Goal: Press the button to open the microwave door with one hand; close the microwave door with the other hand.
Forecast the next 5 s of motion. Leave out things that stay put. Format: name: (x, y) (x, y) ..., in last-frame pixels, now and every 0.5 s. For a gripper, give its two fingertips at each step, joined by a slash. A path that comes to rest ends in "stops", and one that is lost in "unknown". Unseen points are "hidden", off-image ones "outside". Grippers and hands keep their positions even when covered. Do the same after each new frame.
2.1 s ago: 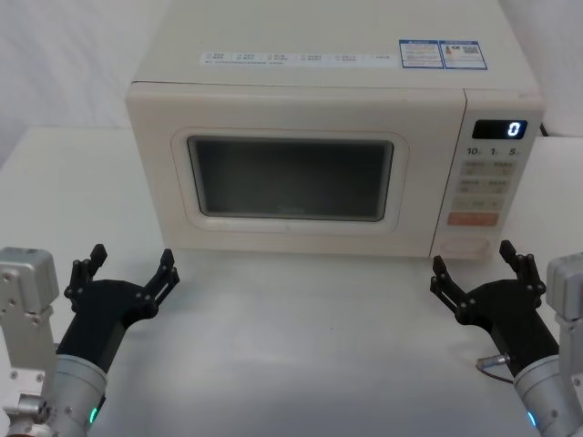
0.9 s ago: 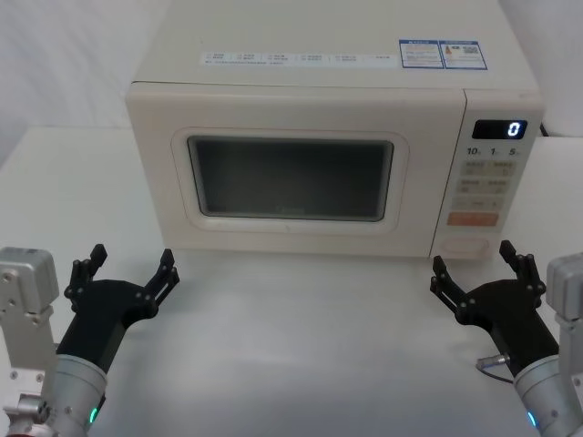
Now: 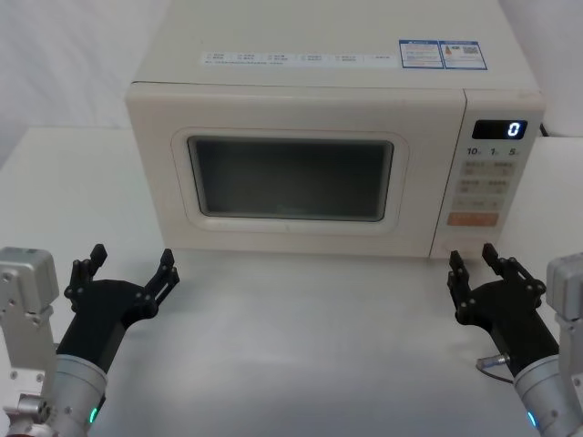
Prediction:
right gripper: (455, 253)/(487, 246) (470, 253)/(477, 252) (470, 253)/(477, 252) (472, 233)/(480, 231) (464, 240)/(471, 238) (455, 247)/(462, 245) (447, 254)/(454, 252) (453, 251)/(461, 249) (457, 247)/(464, 246) (460, 245)/(466, 244) (461, 242)/(467, 241)

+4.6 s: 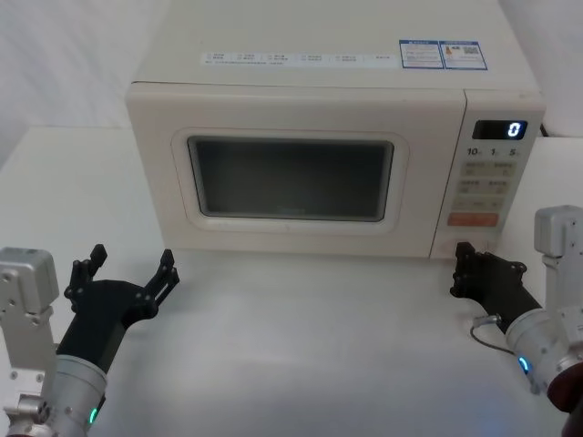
cream microwave door with window: (297, 167) (297, 167) (297, 167) (297, 176) (297, 201) (249, 233) (201, 264) (192, 270) stops
right gripper: (460, 244)/(466, 243) (461, 242)/(468, 241) (462, 240)/(469, 239) (461, 239)/(468, 238) (458, 239)/(465, 238) (461, 242)/(469, 241) (465, 245)/(472, 244) (496, 232)/(504, 231) (535, 215)/(542, 214) outside outside

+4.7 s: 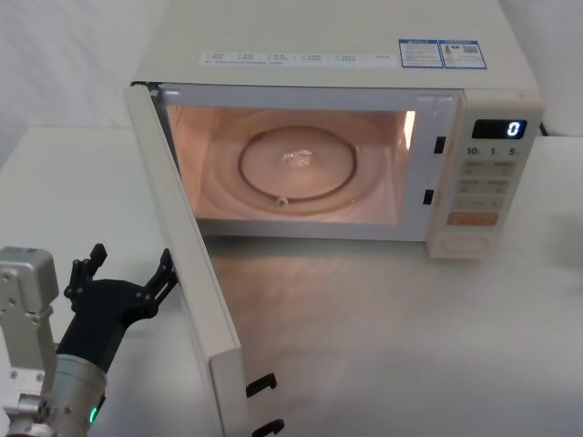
left gripper: (100, 247)/(168, 251) (100, 246)/(168, 251) (100, 246)/(168, 251) (102, 246)/(166, 250) (106, 246)/(162, 250) (110, 246)/(157, 249) (116, 246)/(152, 249) (123, 248)/(145, 250) (130, 249)/(138, 250) (107, 259)/(114, 260) (83, 268)/(91, 269)

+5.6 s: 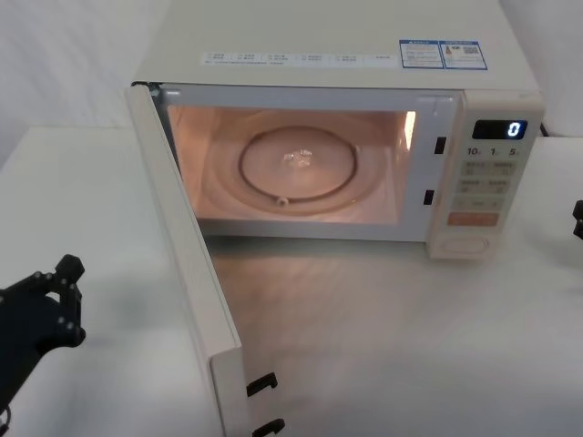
cream microwave door with window: (193, 270) (193, 270) (193, 270) (204, 271) (238, 261) (276, 233) (295, 208) (299, 195) (300, 187) (300, 180) (299, 174)
left gripper: (69, 257)/(77, 260) (97, 249)/(105, 255) (125, 240)/(133, 249) (168, 248)/(175, 260) (230, 246)/(236, 258) (308, 219)/(315, 229) (375, 193)/(381, 202) (411, 178)/(417, 185) (426, 164)/(432, 172) (428, 152)/(434, 159) (429, 142)/(435, 149)

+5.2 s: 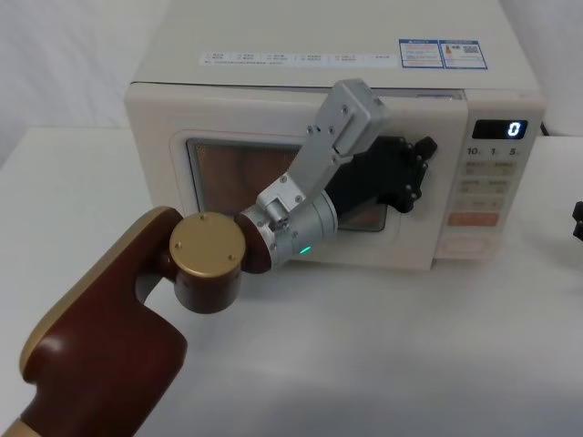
left gripper: (429, 138)/(435, 146) (423, 130)/(429, 138) (417, 127)/(423, 134) (429, 127)/(435, 133) (417, 136)/(424, 142) (354, 158)/(362, 163) (249, 180)/(257, 183) (159, 202)/(167, 203) (130, 218)/(139, 219) (128, 228)/(139, 229) (125, 239)/(139, 240)

